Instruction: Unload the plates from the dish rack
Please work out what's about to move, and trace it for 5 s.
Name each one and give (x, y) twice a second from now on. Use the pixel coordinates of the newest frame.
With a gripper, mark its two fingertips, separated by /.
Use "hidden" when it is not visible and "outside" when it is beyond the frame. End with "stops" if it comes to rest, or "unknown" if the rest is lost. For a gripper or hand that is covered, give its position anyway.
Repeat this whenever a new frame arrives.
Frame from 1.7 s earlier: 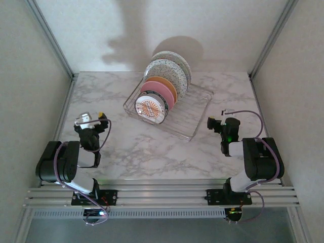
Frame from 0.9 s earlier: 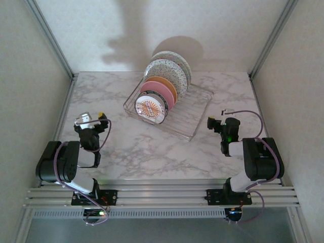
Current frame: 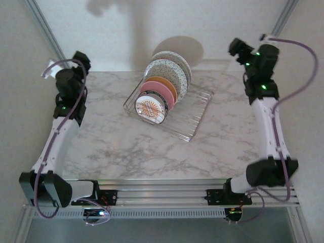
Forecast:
white plate with blue plaid lines: (170, 72) (170, 72) (170, 72) (170, 72) (170, 72) (170, 72) (169, 71) (174, 64) (181, 53) (190, 43) (206, 36)
robot's left gripper: (67, 70)/(78, 54) (113, 86)/(127, 77) (114, 91)/(128, 83) (113, 94)/(126, 87) (113, 95)/(127, 88) (114, 95)/(128, 88) (115, 95)/(129, 88) (115, 95)/(129, 88) (115, 94)/(128, 87) (116, 92)/(129, 84) (136, 87)/(145, 78)
robot's right gripper: (237, 42)/(254, 52) (198, 75)/(206, 72) (193, 81)/(197, 78) (189, 80)/(192, 78) (188, 79)/(190, 78) (184, 78)/(185, 77) (184, 76)/(184, 76) (184, 75)/(184, 75) (187, 68)/(187, 68) (205, 53)/(205, 53) (224, 51)/(225, 51)

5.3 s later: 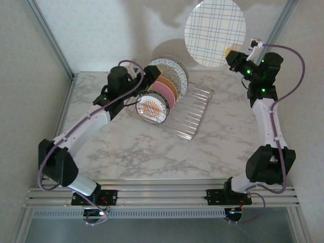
white plate with blue plaid lines: (215, 32) (204, 46) (194, 54) (188, 58) (149, 52) (109, 71) (103, 86) (105, 88) (107, 89) (109, 90) (109, 92)
robot's left gripper: (154, 80)/(161, 71) (172, 72)/(175, 63) (175, 71)/(177, 64) (176, 68)/(176, 67) (138, 59)/(138, 58) (103, 85)/(103, 84) (101, 96)/(101, 95) (103, 100)/(103, 99) (103, 98)/(103, 97) (104, 102)/(105, 95) (104, 107)/(105, 96)
robot's right gripper: (227, 52)/(227, 52) (214, 66)/(214, 66) (203, 70)/(203, 70) (200, 70)/(201, 74) (197, 65)/(203, 70) (161, 86)/(174, 75) (148, 94)/(161, 80) (148, 94)/(161, 79) (148, 94)/(162, 80) (148, 94)/(162, 81) (150, 93)/(165, 80)

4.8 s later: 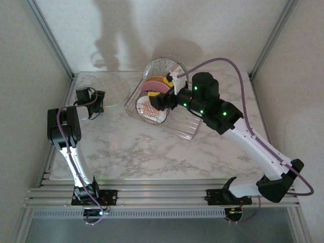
robot's left gripper: (104, 105)/(105, 95) (104, 111)/(106, 99) (103, 110)/(105, 96) (118, 93)/(123, 81) (125, 96)/(131, 89) (127, 97)/(132, 91) stops
robot's right gripper: (149, 94)/(163, 81) (152, 91)/(168, 79) (190, 65)/(208, 61) (200, 71)/(210, 70) (194, 74)/(200, 72) (189, 75)/(193, 74) (186, 75)/(188, 74) (185, 75)/(187, 75) (183, 76)/(185, 76) stops

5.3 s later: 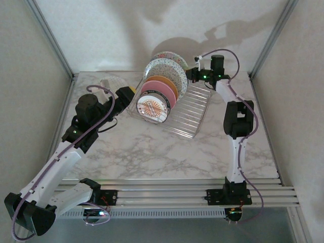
multicoloured floral plate: (170, 72) (175, 65) (187, 58) (195, 53) (201, 48) (203, 46) (198, 48) (192, 50) (161, 45) (129, 44) (116, 67)
robot's left gripper: (128, 96)/(134, 89) (129, 96)/(135, 89) (129, 95)/(135, 88) (136, 91)/(142, 84) (155, 82)/(160, 74) (173, 77)/(177, 68) (180, 73)/(182, 66) (182, 68)/(182, 67) (166, 61)/(166, 60) (119, 65)/(119, 64) (100, 95)/(100, 94)
robot's right gripper: (184, 72)/(184, 72) (190, 66)/(191, 65) (202, 59)/(202, 59) (217, 51)/(218, 51) (224, 49)/(225, 49) (220, 57)/(220, 58) (212, 62)/(212, 62) (210, 62)/(210, 62) (208, 57)/(212, 66) (189, 76)/(202, 73) (167, 94)/(179, 82)

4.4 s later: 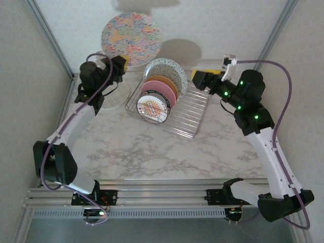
multicoloured floral plate: (132, 39) (119, 62) (106, 85) (103, 93) (106, 92) (108, 92) (109, 91) stops
robot's left gripper: (128, 59)/(128, 58) (102, 90)/(102, 89) (101, 103)/(101, 102) (104, 103)/(104, 102) (106, 103)/(106, 102) (107, 102)/(107, 101) (108, 102)/(108, 97) (108, 105)/(108, 98) (106, 106)/(108, 98) (106, 108)/(107, 100) (102, 105)/(104, 94)
robot's right gripper: (194, 71)/(205, 71) (170, 92)/(183, 80) (162, 97)/(175, 84) (162, 96)/(175, 83) (161, 94)/(174, 82) (160, 94)/(173, 82) (159, 94)/(172, 82) (159, 94)/(173, 82) (159, 94)/(173, 82) (161, 92)/(175, 80) (191, 64)/(210, 59)

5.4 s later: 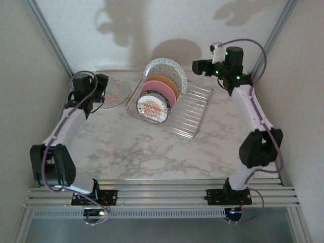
white speckled plate: (166, 80) (166, 80) (166, 80) (165, 80) (165, 80) (169, 71) (184, 51) (185, 49) (182, 52) (179, 53) (174, 52)
robot's left gripper: (104, 91)/(107, 79) (118, 83)/(122, 73) (118, 83)/(124, 75) (118, 84)/(124, 76) (119, 85)/(124, 77) (119, 85)/(124, 78) (126, 85)/(132, 77) (150, 81)/(156, 73) (163, 76)/(167, 68) (165, 72)/(167, 69) (165, 69)/(165, 68)
robot's right gripper: (193, 64)/(207, 62) (185, 77)/(193, 74) (178, 78)/(184, 76) (176, 79)/(178, 78) (176, 78)/(177, 78) (180, 71)/(181, 70) (197, 54)/(198, 53) (205, 50)/(206, 50) (196, 59)/(196, 60) (193, 61)/(193, 62) (191, 60)/(194, 67)

